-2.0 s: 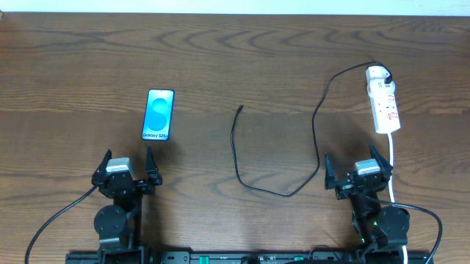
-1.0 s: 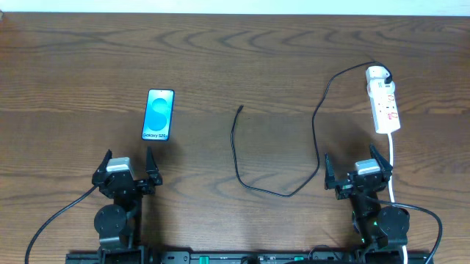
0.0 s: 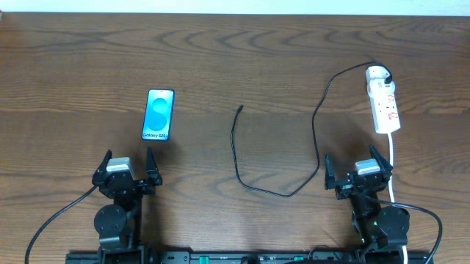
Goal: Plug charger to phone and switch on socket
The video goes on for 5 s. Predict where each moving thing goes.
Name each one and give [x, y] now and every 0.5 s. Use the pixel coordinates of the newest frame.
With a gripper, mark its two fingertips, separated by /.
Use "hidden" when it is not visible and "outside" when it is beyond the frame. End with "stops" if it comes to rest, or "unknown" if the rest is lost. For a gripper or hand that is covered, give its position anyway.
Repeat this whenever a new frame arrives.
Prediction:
robot's left gripper: [112, 152]/[149, 149] [113, 152]/[149, 148] [113, 152]/[149, 149] [113, 152]/[149, 149] [113, 152]/[150, 149] [111, 148]/[148, 145] [111, 124]/[149, 123] [117, 97]/[153, 98] [116, 83]/[152, 83] [119, 75]/[154, 75] [132, 82]/[164, 83]

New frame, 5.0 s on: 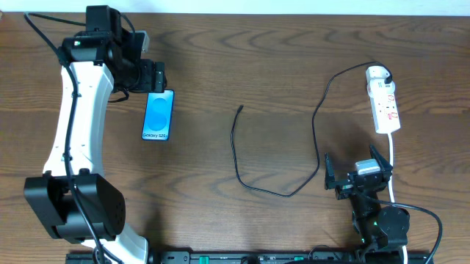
robot's left gripper: [132, 82]/[164, 83] [128, 79]/[161, 81] [137, 99]/[167, 99] [136, 102]/[166, 100] [136, 107]/[166, 105] [144, 113]/[173, 112] stops

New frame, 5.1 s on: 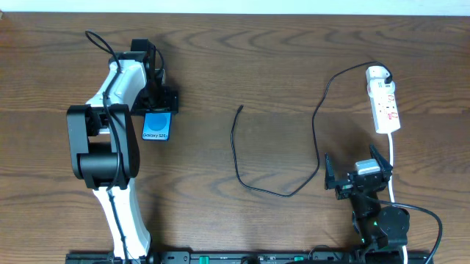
blue-screen Galaxy smartphone: [158, 114] [159, 116] [159, 117] [160, 118] [161, 119] [162, 120] stops
robot's left gripper: [146, 113]/[174, 112] [147, 113]/[172, 113] [148, 114]/[171, 112] [149, 120]/[171, 112] [152, 124]/[173, 113] [153, 124]/[173, 113] [153, 125]/[174, 114] stops

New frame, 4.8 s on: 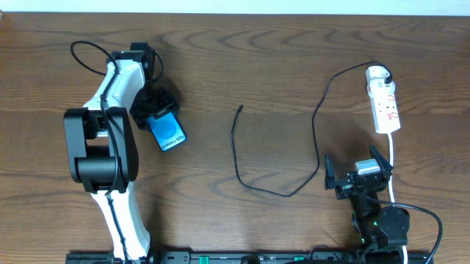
blue-screen Galaxy smartphone: [163, 123] [167, 120] [175, 116] [182, 113] [189, 110] [191, 108] [174, 115] [162, 122] [160, 126] stops
robot's left gripper: [152, 127]/[173, 116] [156, 123]/[177, 111] [164, 119]/[182, 103] [172, 118]/[188, 100] [183, 114]/[198, 94] [186, 111]/[200, 91] [166, 114]/[183, 96] [148, 127]/[167, 113] [147, 131]/[166, 117] stops

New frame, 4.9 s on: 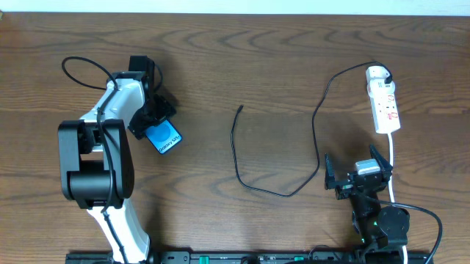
blue-screen Galaxy smartphone: [158, 128] [158, 128] [158, 129] [171, 123] [185, 116] [194, 111] [200, 108] [204, 106] [207, 101] [207, 98] [207, 95]
robot's left gripper: [145, 134]/[166, 119] [144, 135]/[166, 120] [146, 134]/[165, 121] [152, 132]/[171, 117] [174, 121]/[187, 100] [191, 120]/[197, 95] [198, 119]/[202, 93] [201, 118]/[204, 91] [204, 112]/[206, 85] [206, 110]/[207, 82] [205, 107]/[205, 80]

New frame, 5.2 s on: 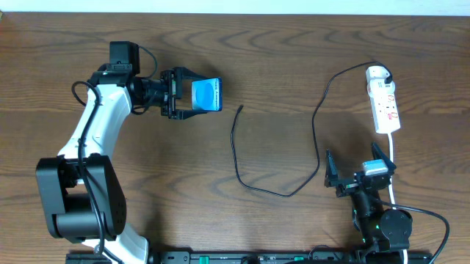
blue-screen Galaxy smartphone: [207, 95] [200, 93] [193, 90] [192, 89] [192, 89] [191, 89] [187, 90] [193, 97] [206, 100] [209, 101] [211, 102]
robot's left gripper: [205, 107]/[205, 79] [201, 106]/[200, 78] [192, 103]/[190, 76] [191, 101]/[189, 73] [191, 101]/[189, 73] [191, 101]/[189, 74] [185, 102]/[184, 76] [191, 107]/[193, 81] [204, 111]/[207, 85] [214, 114]/[219, 89] [213, 114]/[219, 89]
robot's right gripper: [328, 151]/[369, 143] [325, 139]/[365, 130] [316, 109]/[354, 99] [310, 98]/[345, 88] [303, 87]/[335, 79] [298, 76]/[328, 66] [289, 71]/[317, 67] [244, 82]/[266, 73] [226, 94]/[243, 87] [214, 102]/[228, 99] [214, 104]/[224, 103]

